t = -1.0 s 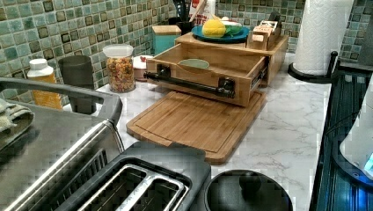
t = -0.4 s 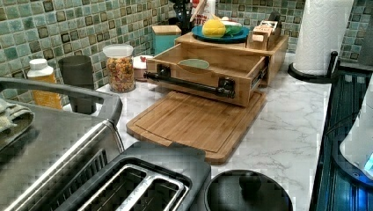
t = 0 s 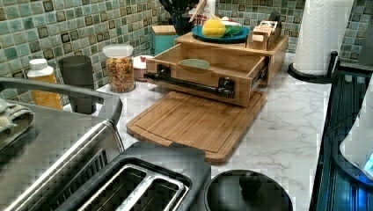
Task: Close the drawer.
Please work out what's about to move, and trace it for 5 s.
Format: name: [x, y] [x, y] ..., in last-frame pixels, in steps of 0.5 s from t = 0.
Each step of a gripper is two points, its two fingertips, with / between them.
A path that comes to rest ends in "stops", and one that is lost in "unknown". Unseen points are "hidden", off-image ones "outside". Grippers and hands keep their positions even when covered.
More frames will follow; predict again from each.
wooden drawer with black handle: [207, 72] [207, 72] [207, 72] [207, 72] [207, 72] [207, 72] [207, 72] [207, 72] [213, 68] [221, 61] [228, 56]
black robot gripper: [182, 34]/[185, 34] [179, 48]/[183, 48] [170, 60]/[173, 60] [166, 75]/[169, 74] [171, 91]/[174, 90] [168, 101]/[171, 100] [178, 110]/[182, 109] [188, 105]/[191, 104] [195, 97]/[199, 96] [206, 87]/[209, 86] [214, 77]/[217, 76]

